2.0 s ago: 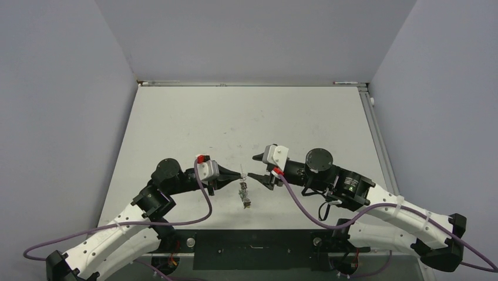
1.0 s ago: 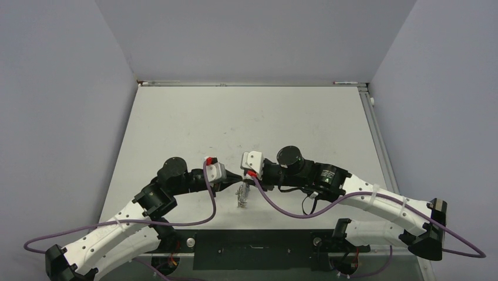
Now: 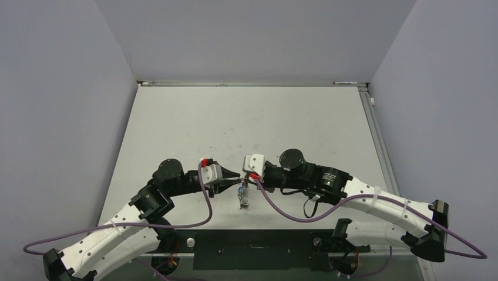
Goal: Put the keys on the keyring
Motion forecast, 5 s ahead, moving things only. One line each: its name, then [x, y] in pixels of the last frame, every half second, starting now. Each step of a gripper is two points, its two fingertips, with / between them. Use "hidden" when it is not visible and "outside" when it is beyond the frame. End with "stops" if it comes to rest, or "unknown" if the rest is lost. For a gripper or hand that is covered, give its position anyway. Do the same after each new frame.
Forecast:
metal keyring plate with tagged keys: [244, 189] [250, 189] [254, 185] [256, 183] [253, 184] [251, 185] [252, 187] stops
robot's left gripper: [240, 175]/[241, 180] [237, 167]/[241, 182] [238, 167]/[241, 183] [233, 160]/[240, 183] [245, 158]/[247, 175] [244, 170]/[245, 182] [244, 172]/[245, 180] [246, 173]/[246, 180] stops
robot's right gripper: [244, 180]/[245, 177] [252, 177]/[252, 174] [256, 174]/[257, 171] [257, 171]/[258, 168] [257, 171]/[258, 168] [252, 176]/[252, 173] [249, 180]/[250, 177] stops

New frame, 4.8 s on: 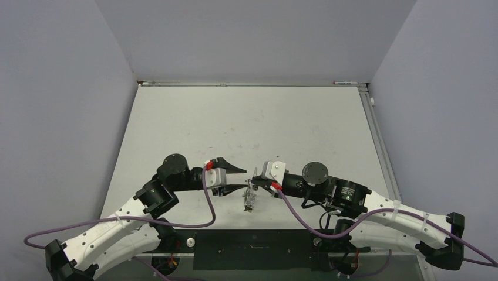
robot's left gripper: [247, 172]/[248, 184] [250, 176]/[250, 183] [250, 179]/[250, 181] [245, 179]/[245, 181] [245, 179]/[245, 181] [245, 179]/[245, 181] [244, 179]/[245, 181] [244, 179]/[244, 181] [244, 179]/[244, 181] [239, 164]/[242, 181] [243, 169]/[244, 177]
robot's right gripper: [251, 181]/[252, 178] [250, 181]/[251, 178] [250, 182]/[251, 179] [249, 182]/[252, 168] [243, 184]/[245, 172] [243, 182]/[244, 174] [244, 180]/[245, 174] [244, 180]/[245, 175] [244, 179]/[245, 176] [250, 178]/[250, 175] [250, 176]/[251, 173]

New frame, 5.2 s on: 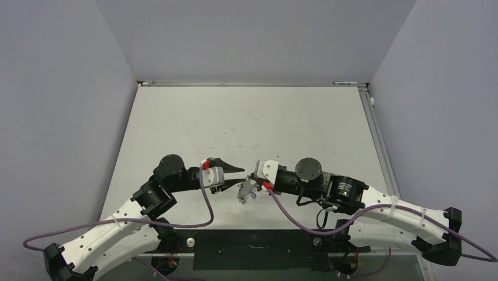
metal keyring plate with tagged keys: [249, 186] [252, 192] [253, 194] [255, 194] [255, 191] [252, 189] [252, 190] [251, 191] [248, 188] [245, 186] [244, 187]
robot's left gripper: [245, 170]/[246, 178] [248, 173]/[249, 190] [251, 178]/[251, 192] [254, 184]/[253, 191] [251, 178]/[251, 181] [249, 177]/[250, 180] [249, 172]/[250, 186] [246, 171]/[247, 181] [247, 176]/[247, 178] [245, 176]/[245, 178] [243, 176]/[243, 178]
robot's right gripper: [250, 177]/[251, 174] [253, 184]/[254, 181] [253, 186]/[254, 182] [252, 184]/[253, 180] [256, 183]/[257, 180] [255, 181]/[255, 178] [251, 179]/[252, 176] [250, 179]/[251, 176] [249, 178]/[249, 175] [245, 173]/[248, 158] [246, 182]/[248, 171]

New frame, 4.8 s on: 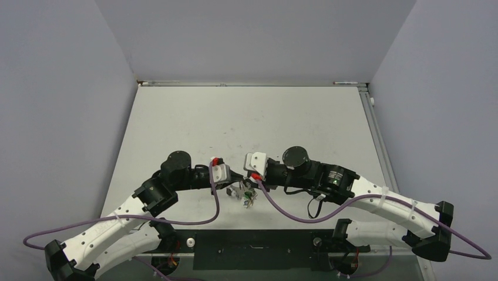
metal keyring plate with tagged keys: [244, 187] [245, 188] [241, 186] [238, 182] [240, 184] [246, 179] [249, 179] [251, 179] [254, 179] [249, 180] [247, 182]
robot's left gripper: [243, 176]/[244, 178] [243, 177]/[243, 179] [242, 176]/[243, 178] [241, 176]/[242, 178] [243, 175]/[243, 180] [237, 156]/[242, 175] [242, 156]/[247, 173] [249, 164]/[252, 176] [249, 167]/[249, 169] [242, 167]/[242, 169] [239, 169]/[239, 171]
robot's right gripper: [246, 179]/[247, 168] [245, 180]/[246, 172] [243, 178]/[243, 175] [241, 178]/[241, 173] [243, 180]/[243, 177] [249, 172]/[250, 169] [250, 168]/[251, 165] [251, 166]/[252, 164] [251, 167]/[252, 164] stops

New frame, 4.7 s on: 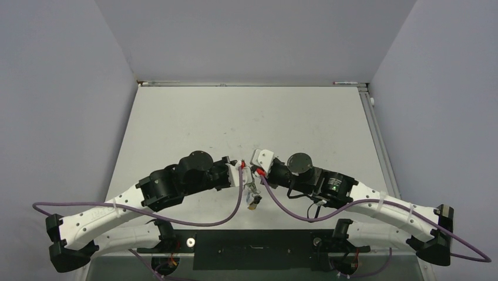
metal keyring plate with tagged keys: [249, 182] [245, 182] [244, 177] [245, 122] [246, 148] [245, 164] [242, 161] stops
robot's left gripper: [242, 168]/[242, 170] [238, 167]/[239, 169] [236, 156]/[236, 158] [238, 114]/[239, 116] [230, 169]/[231, 170] [229, 173]/[230, 175] [221, 166]/[223, 167] [198, 151]/[217, 165] [171, 137]/[198, 143] [149, 136]/[180, 137] [150, 136]/[181, 137]
robot's right gripper: [249, 171]/[250, 168] [249, 171]/[251, 164] [252, 168]/[262, 151] [274, 146]/[291, 134] [287, 138]/[307, 130] [285, 139]/[304, 131] [282, 140]/[301, 132] [280, 140]/[299, 132] [271, 140]/[294, 131] [283, 141]/[308, 138] [284, 140]/[309, 138]

